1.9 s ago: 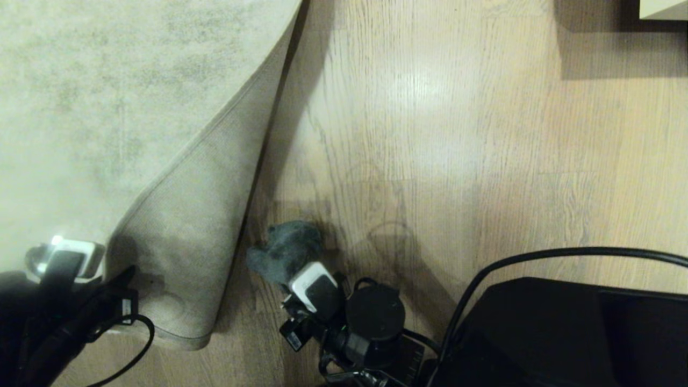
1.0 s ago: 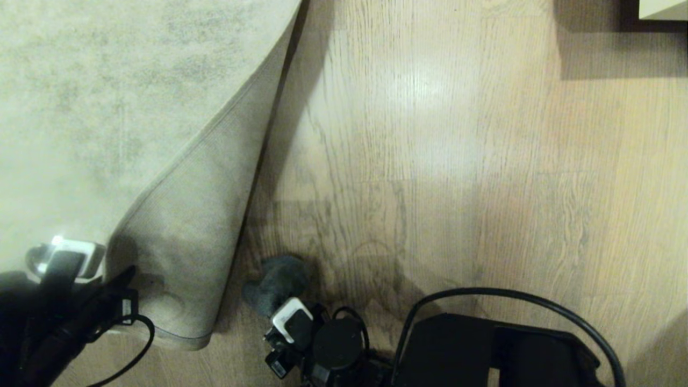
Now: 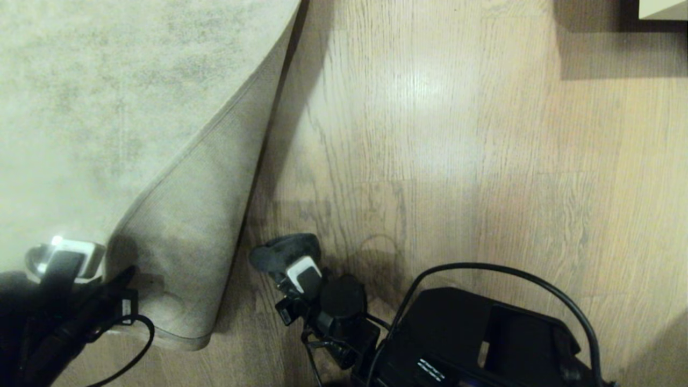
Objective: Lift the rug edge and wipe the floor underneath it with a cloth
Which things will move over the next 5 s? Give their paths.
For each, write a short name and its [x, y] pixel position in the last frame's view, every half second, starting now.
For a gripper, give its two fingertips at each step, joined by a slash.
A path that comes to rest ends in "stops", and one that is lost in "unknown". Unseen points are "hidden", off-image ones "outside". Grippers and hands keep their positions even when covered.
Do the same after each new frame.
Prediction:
dark grey cloth: [286, 261] [284, 242] [292, 211] [305, 177] [348, 167] [411, 181] [457, 187] [498, 193] [530, 207] [555, 224] [575, 253]
robot's right gripper: [282, 266]/[284, 265] [290, 234]/[292, 233] [306, 199]/[308, 199] [318, 167]/[319, 167] [363, 156]/[365, 156] [430, 171]/[431, 171] [481, 189]/[483, 189] [519, 192]/[521, 192] [558, 205]/[560, 204] [583, 232]/[585, 231] [602, 258]/[605, 257]

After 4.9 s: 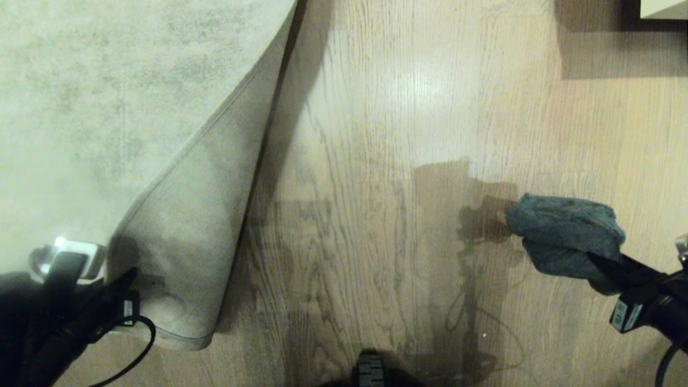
dark grey cloth: [568, 239] [596, 290] [619, 341] [615, 359] [619, 354] [622, 351] [629, 348] [647, 339] stops
robot's right gripper: [595, 250]/[598, 249] [631, 296]/[633, 295] [671, 377]/[674, 375] outside outside outside outside outside outside stops

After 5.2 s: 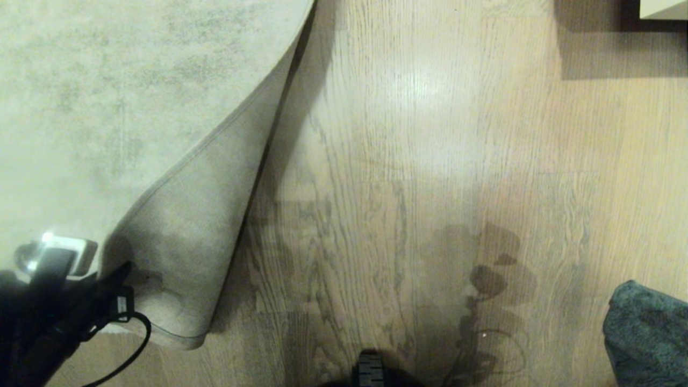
light grey rug: [134, 157] [136, 156] [140, 155] [144, 154] [147, 154] [171, 167] stops
robot's left gripper: [128, 263]/[133, 263] [126, 259]/[131, 260] [110, 256]/[142, 257] [91, 250]/[147, 250] [67, 237]/[134, 232] [48, 225]/[122, 219] [82, 251]/[151, 248] [141, 292]/[170, 295] [187, 358]/[188, 358] [202, 382]/[203, 383] [211, 383]/[212, 384]

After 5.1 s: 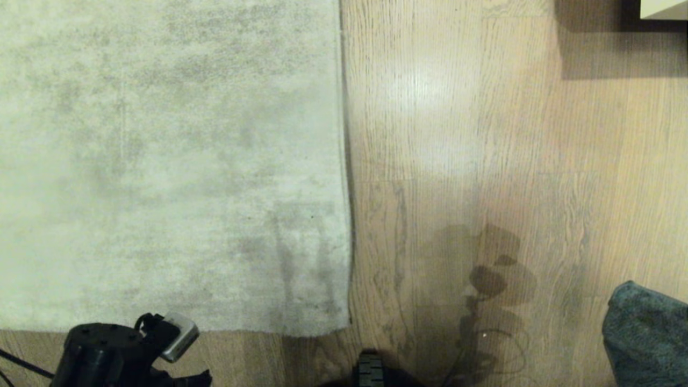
robot's left gripper: [214, 379]/[215, 380] [249, 342]/[250, 343] [289, 341]/[290, 342] [290, 343]/[291, 344] [289, 331]/[290, 332] [289, 332]/[290, 332] [286, 329]/[287, 329] [300, 304]/[301, 304] [308, 290]/[309, 291] [294, 299]/[295, 299] [253, 298]/[254, 298]

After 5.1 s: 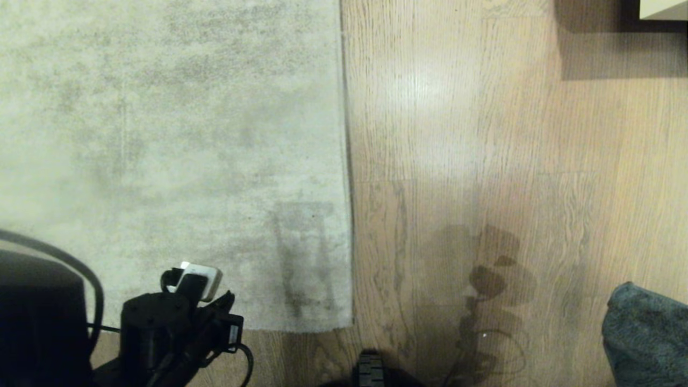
robot's left gripper: [237, 295]/[238, 296] [201, 268]/[202, 268] [173, 247]/[174, 247] [113, 286]/[115, 286] outside outside outside outside outside outside outside

